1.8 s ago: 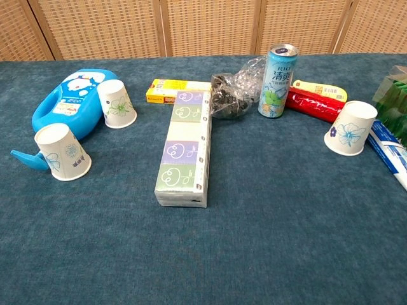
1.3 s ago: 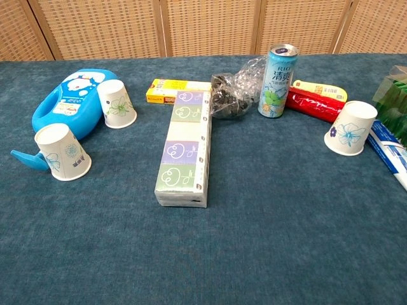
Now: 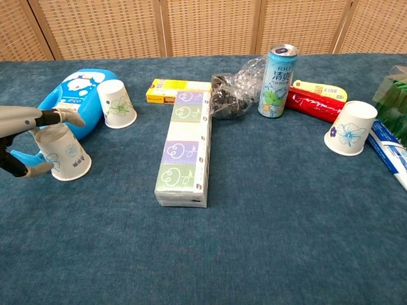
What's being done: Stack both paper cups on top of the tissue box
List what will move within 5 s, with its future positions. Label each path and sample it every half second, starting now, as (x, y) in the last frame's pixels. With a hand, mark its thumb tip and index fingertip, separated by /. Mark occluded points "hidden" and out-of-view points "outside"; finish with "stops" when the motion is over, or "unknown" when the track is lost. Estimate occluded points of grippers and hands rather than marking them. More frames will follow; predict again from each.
white paper cup with blue flowers: (63, 152) (67, 154) (68, 142) (71, 91) (80, 65) (90, 65) (105, 81) (118, 100) (118, 102) (115, 103) (121, 97)
left robot hand: (52, 166)/(83, 125) (71, 159)/(92, 139) (74, 144)/(88, 133) (77, 91)/(91, 80) (86, 64)/(98, 54) (96, 64)/(106, 55) (105, 79)/(118, 66) (108, 97)/(124, 76) (109, 102)/(126, 79) (115, 105)/(128, 91) (125, 99)/(135, 90)

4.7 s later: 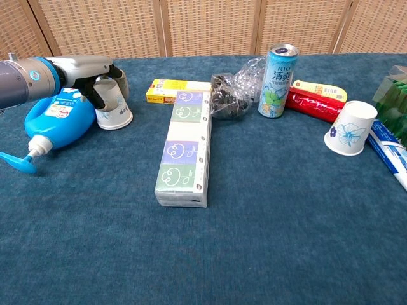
white paper cup with blue flowers: (113, 104) (127, 93) (171, 83) (195, 99) (191, 119) (190, 121) (188, 119) stops
white paper cup with green flower: (113, 106) (128, 95) (172, 86) (196, 103) (191, 122) (190, 124) (188, 122) stops
left robot hand: (116, 105)/(127, 97) (130, 94)/(141, 86) (173, 82)/(188, 74) (198, 99)/(216, 92) (194, 119)/(212, 113) (192, 122)/(214, 111) (184, 110)/(214, 91) (164, 74)/(199, 39) (107, 20)/(140, 0) (25, 11)/(54, 0) outside
right robot hand: outside outside outside outside outside outside outside outside outside (406, 89)/(387, 39) (365, 120)/(327, 69)

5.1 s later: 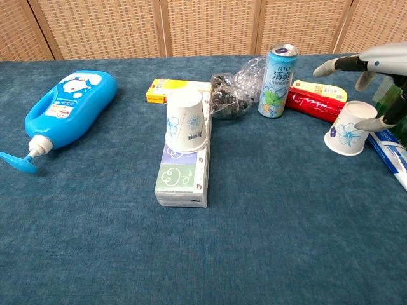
white paper cup with blue and purple flowers: (350, 128) (350, 128) (350, 128) (353, 129) (358, 126) (345, 111) (304, 86) (263, 74) (237, 69) (214, 69) (198, 70)
right robot hand: (357, 126)/(315, 74) (371, 124)/(329, 78) (371, 131)/(330, 88) (371, 136)/(336, 99) (369, 133)/(347, 111) (359, 117)/(334, 92) (320, 93)/(292, 66) (278, 79)/(251, 53) (252, 74)/(225, 48) (228, 74)/(201, 46) (209, 76)/(181, 48)

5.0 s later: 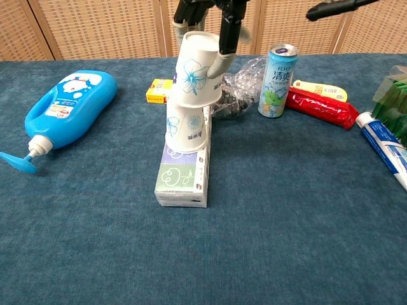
white paper cup with blue and purple flowers: (198, 70) (191, 72) (182, 73) (185, 80) (184, 107) (184, 112) stops
right robot hand: (209, 76)/(181, 48) (203, 77)/(175, 51) (193, 78)/(164, 51) (197, 82)/(167, 55) (204, 86)/(170, 60) (231, 61)/(198, 33) (280, 18)/(248, 0) (349, 10)/(319, 0) (399, 24)/(378, 0) outside outside

